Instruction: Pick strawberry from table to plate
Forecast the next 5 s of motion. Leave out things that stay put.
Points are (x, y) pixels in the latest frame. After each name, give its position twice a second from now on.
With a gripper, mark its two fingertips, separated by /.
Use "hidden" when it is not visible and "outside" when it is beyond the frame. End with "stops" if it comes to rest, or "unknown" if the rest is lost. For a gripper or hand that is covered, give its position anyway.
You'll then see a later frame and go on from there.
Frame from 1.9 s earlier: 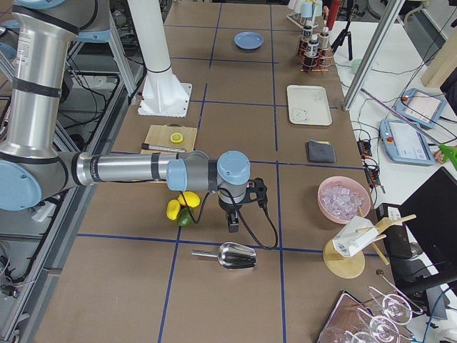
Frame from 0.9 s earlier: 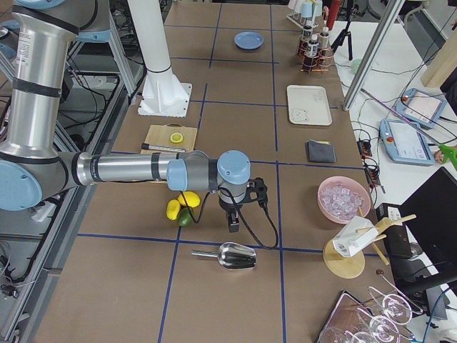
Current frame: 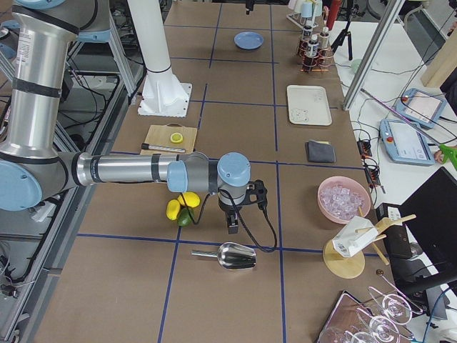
blue plate: (248, 41) (248, 41) (248, 41) (249, 41) (249, 45) (250, 49) (246, 62) (237, 89) (237, 95) (237, 99) (237, 100)
robot's left gripper: (252, 13)/(248, 16) (253, 25)/(250, 29) (253, 32)/(250, 36) (251, 36)/(250, 39) (252, 37)/(252, 38) (253, 37)/(253, 38) (245, 58)/(245, 58) (236, 81)/(236, 81) (237, 89)/(237, 89) stops

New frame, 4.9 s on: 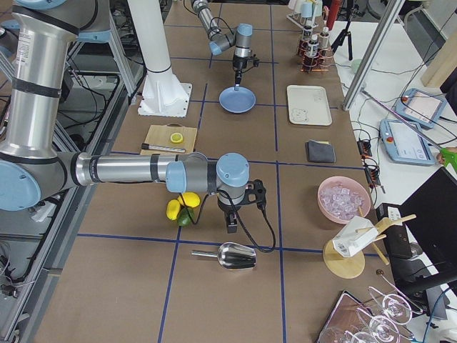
robot's left gripper: (236, 91)/(236, 91) (237, 91)/(237, 92) (237, 86)/(237, 88) (235, 80)/(236, 81) (237, 77)/(237, 79) (237, 77)/(238, 79) (238, 77)/(239, 78) (238, 77)/(239, 78) (238, 77)/(239, 78) (238, 76)/(239, 78) (243, 68)/(244, 69)
robot's right gripper: (227, 203)/(230, 227) (227, 204)/(230, 228) (226, 196)/(229, 219) (229, 180)/(229, 201) (233, 177)/(233, 195) (240, 178)/(241, 195) (239, 184)/(240, 201) (238, 184)/(240, 199) (240, 186)/(241, 192) (241, 151)/(240, 158) (237, 112)/(236, 117)

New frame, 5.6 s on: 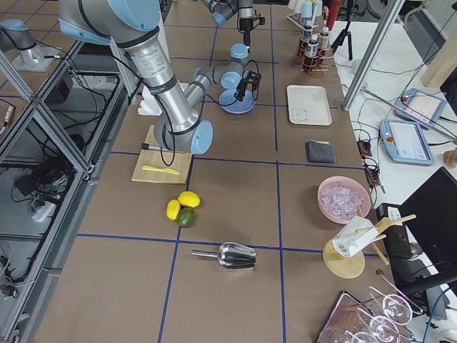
robot's left gripper: (248, 54)/(248, 55) (247, 54)/(248, 55) (247, 54)/(248, 56) (247, 55)/(248, 56) (247, 55)/(248, 56) (248, 53)/(248, 55) (254, 41)/(250, 44) (258, 22)/(252, 27) outside/(258, 5) outside outside
robot's right gripper: (242, 97)/(240, 101) (239, 98)/(237, 102) (238, 100)/(236, 104) (238, 101)/(236, 105) (239, 99)/(235, 107) (242, 96)/(237, 108) (237, 122)/(234, 137) (237, 162)/(238, 180) (232, 191)/(235, 213) (222, 202)/(225, 225) (223, 199)/(224, 224)

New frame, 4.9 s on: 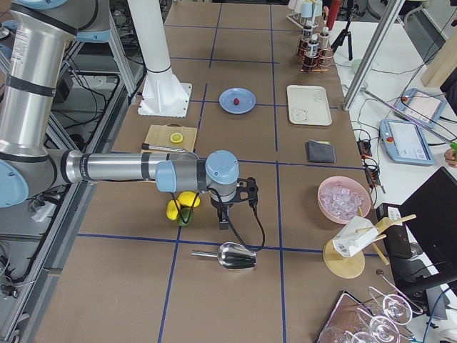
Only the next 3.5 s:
robot's right gripper: (222, 200)/(224, 224) (225, 200)/(225, 224) (228, 199)/(229, 223) (232, 200)/(233, 224) (231, 200)/(232, 224) (231, 201)/(232, 225) (232, 199)/(233, 223) (237, 200)/(238, 224)

